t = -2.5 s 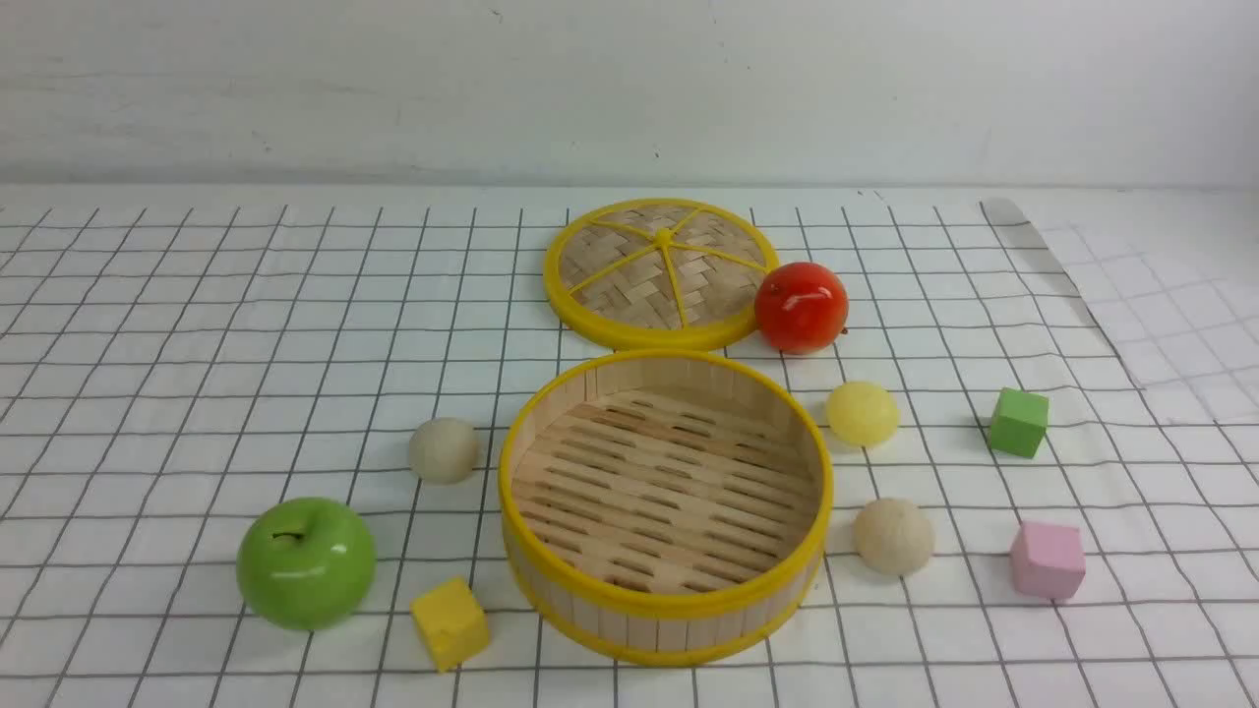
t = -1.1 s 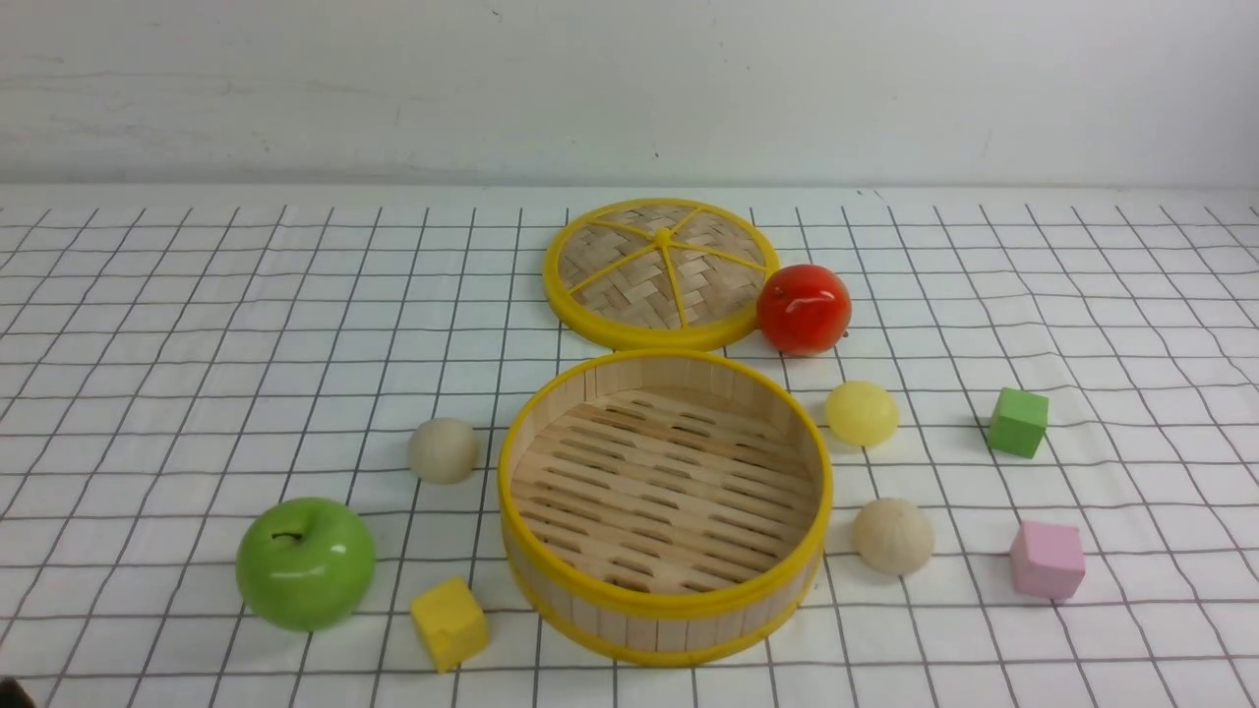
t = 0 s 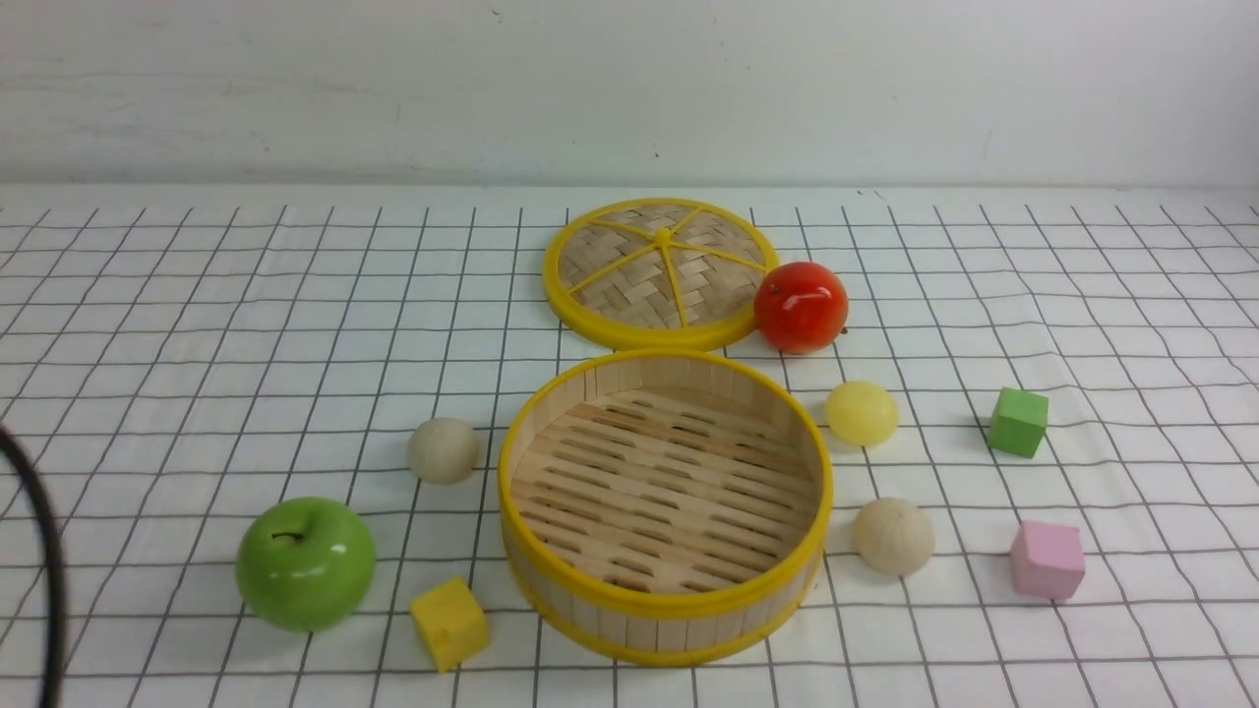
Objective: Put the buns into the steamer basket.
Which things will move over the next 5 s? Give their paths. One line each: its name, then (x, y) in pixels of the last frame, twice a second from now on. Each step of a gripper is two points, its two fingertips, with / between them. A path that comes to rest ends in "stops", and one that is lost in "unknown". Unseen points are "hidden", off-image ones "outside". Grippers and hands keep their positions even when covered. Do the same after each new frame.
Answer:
white bun: (445, 450) (445, 450) (445, 450) (445, 450) (444, 451) (441, 454) (452, 449) (529, 421) (552, 448) stops
robot's left gripper: outside (184, 454)/(231, 435) (376, 385)/(415, 377) (433, 411)/(468, 403) (437, 408)/(471, 400) (440, 431)/(470, 424) (443, 407)/(443, 407) (537, 369)/(537, 369) (554, 415)/(557, 414) (542, 427)/(576, 409) (454, 225)/(509, 201)

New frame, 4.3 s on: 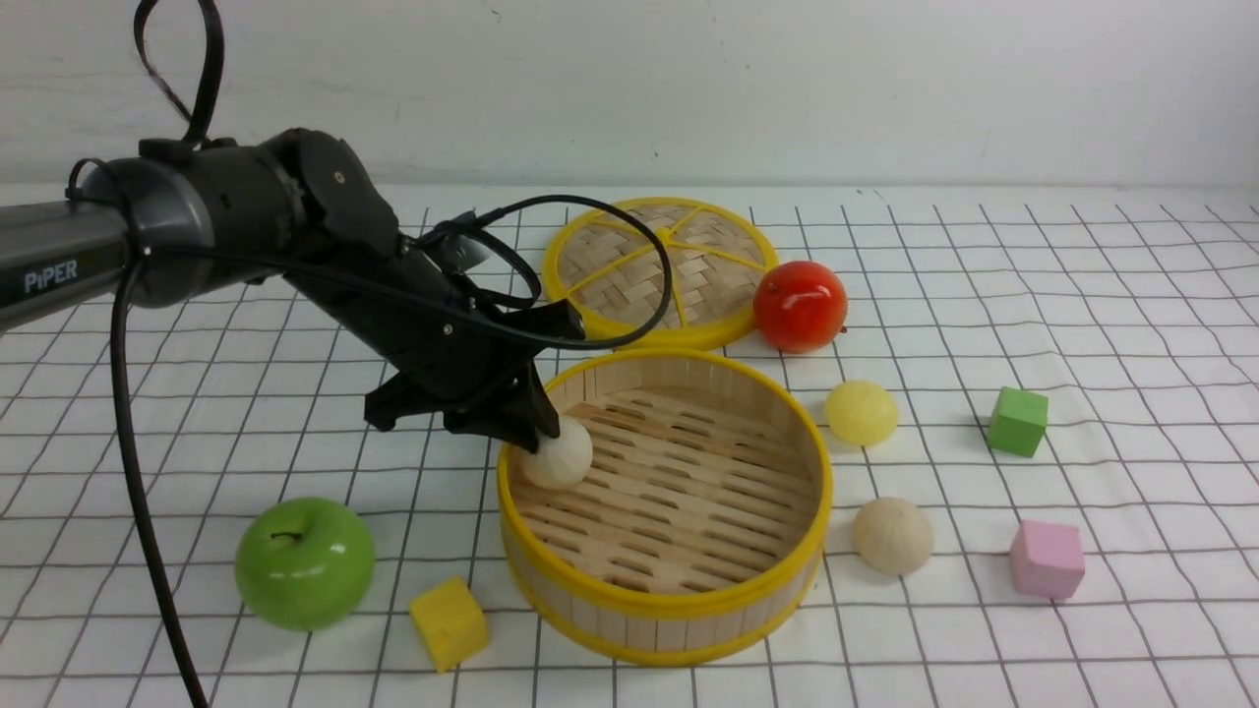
robot's left gripper: (548, 422)/(565, 413) (526, 342)/(572, 321) (193, 194)/(254, 177) (22, 612)/(22, 612) (11, 573)/(11, 573) outside outside outside stops

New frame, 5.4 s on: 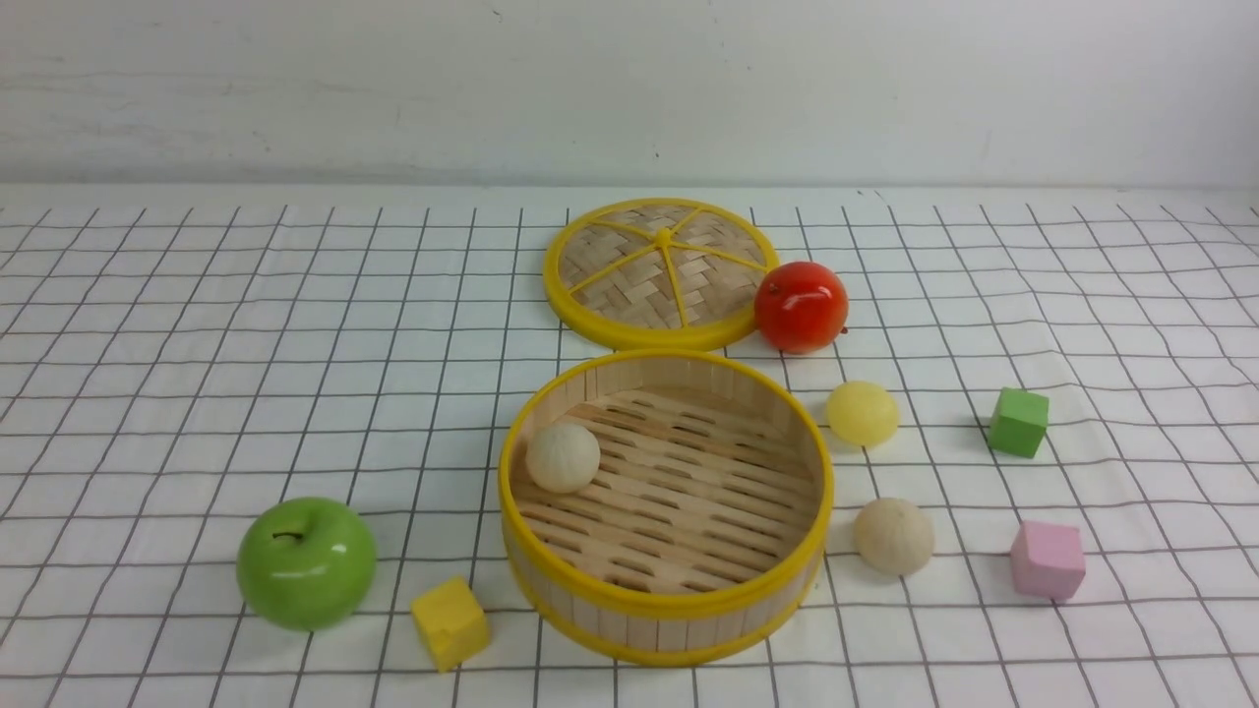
white bun: (893, 537) (893, 537) (893, 537) (896, 522) (902, 498) (792, 514) (653, 539) stops
robot's right gripper: outside (1052, 485)/(1094, 485) (875, 490)/(909, 479) (866, 534)/(898, 522) (891, 516)/(894, 515) (741, 372)/(744, 371) (637, 529)/(658, 520) (726, 350)/(796, 312) (865, 358)/(912, 355) (851, 390)/(884, 389) (856, 399)/(873, 399)

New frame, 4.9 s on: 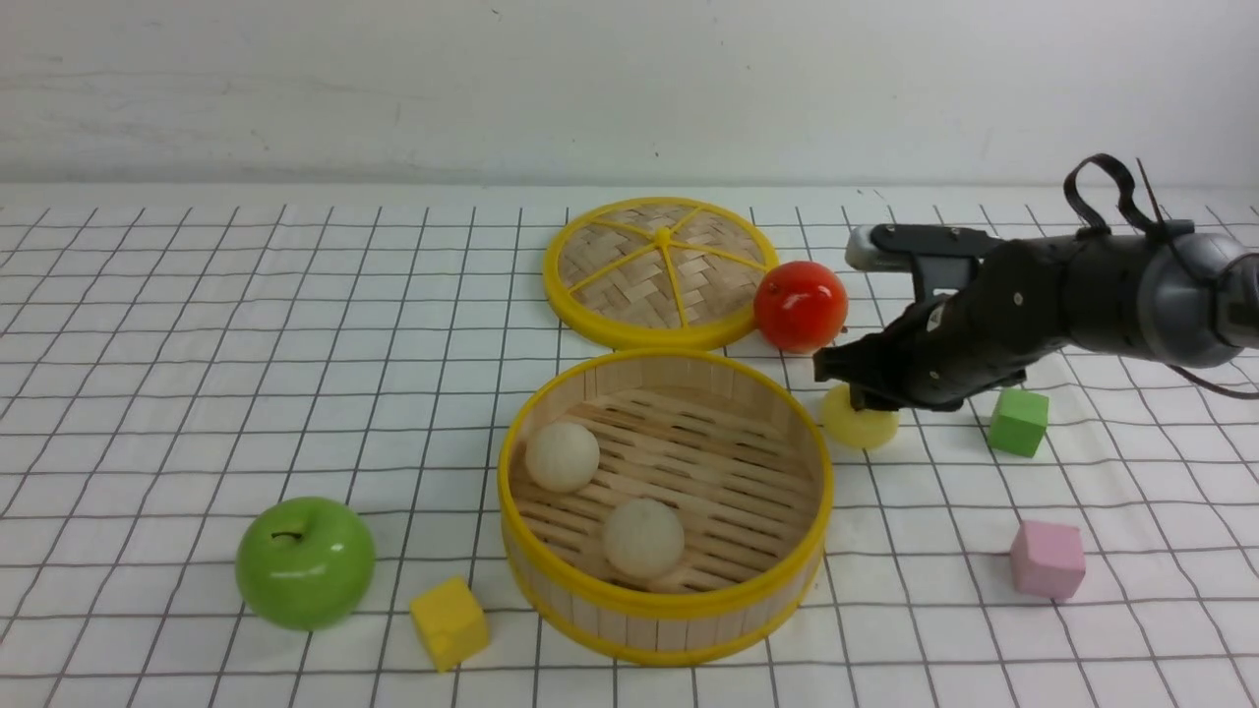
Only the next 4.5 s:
yellow bun: (862, 413) (863, 319) (776, 321) (745, 368) (713, 416) (698, 439) stops
robot's right gripper: (848, 402)/(878, 402) (868, 298)/(869, 298) (696, 370)/(697, 370) (667, 387)/(720, 386) (945, 348)/(986, 339) outside outside outside outside outside

